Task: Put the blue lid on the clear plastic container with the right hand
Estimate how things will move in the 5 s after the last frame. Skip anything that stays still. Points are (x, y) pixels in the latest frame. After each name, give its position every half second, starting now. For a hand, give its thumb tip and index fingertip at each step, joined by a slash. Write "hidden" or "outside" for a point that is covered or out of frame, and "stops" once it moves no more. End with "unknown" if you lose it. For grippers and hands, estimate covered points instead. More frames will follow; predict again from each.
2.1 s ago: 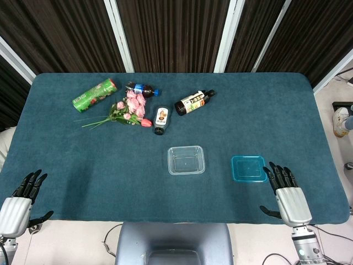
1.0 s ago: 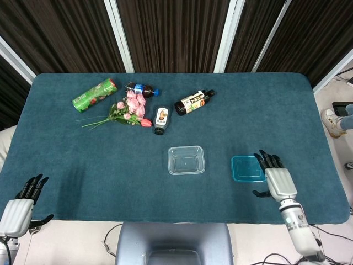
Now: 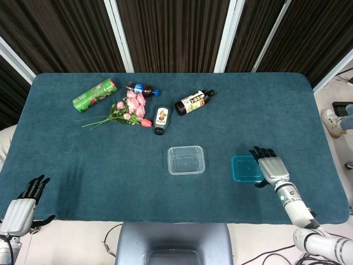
blue plastic lid: (249, 169) (249, 169) (249, 169) (249, 169) (249, 169) (249, 169) (242, 162) (220, 158) (204, 158) (192, 160) (185, 161)
right robot hand: (255, 185)/(249, 150) (253, 185)/(245, 152) (251, 185)/(243, 152) (249, 184)/(242, 152) (249, 184)/(243, 153) (249, 185)/(244, 153) (242, 179)/(235, 145) (221, 175)/(211, 141) (208, 176)/(196, 142) (196, 176)/(185, 144) (189, 176)/(178, 145)

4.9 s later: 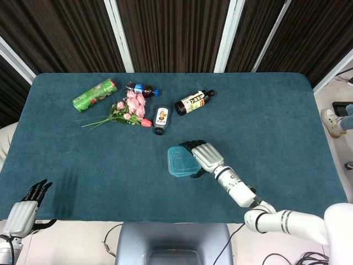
right robot hand: (190, 176)/(179, 145) (186, 176)/(175, 145) (185, 176)/(175, 145) (187, 176)/(177, 145) (189, 176)/(179, 145) (190, 177)/(180, 144) (190, 174)/(179, 145) (188, 174)/(177, 144) (183, 167)/(173, 142) (185, 169)/(175, 146) (186, 169)/(176, 147)

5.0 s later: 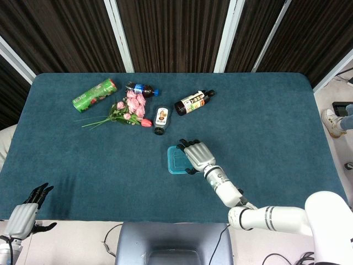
right robot hand: (186, 169)/(176, 147) (186, 167)/(178, 147) (186, 162)/(178, 147) (186, 167)/(177, 148) (181, 173)/(171, 149) (176, 173)/(166, 149) (176, 172)/(166, 149) (175, 171)/(165, 151) (175, 168)/(167, 151) (176, 168)/(168, 151) (178, 175)/(167, 153)

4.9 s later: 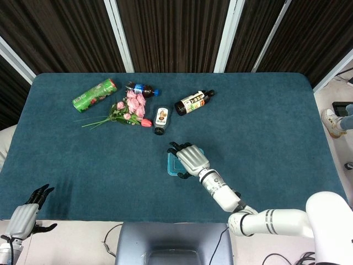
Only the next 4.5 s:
right robot hand: (178, 174)/(168, 151) (178, 180)/(167, 159) (182, 186)/(170, 166) (182, 192)/(168, 172) (178, 194)/(165, 174) (176, 194)/(162, 175) (177, 193)/(163, 174) (178, 194)/(164, 175) (186, 188)/(172, 167) (222, 179)/(218, 147)

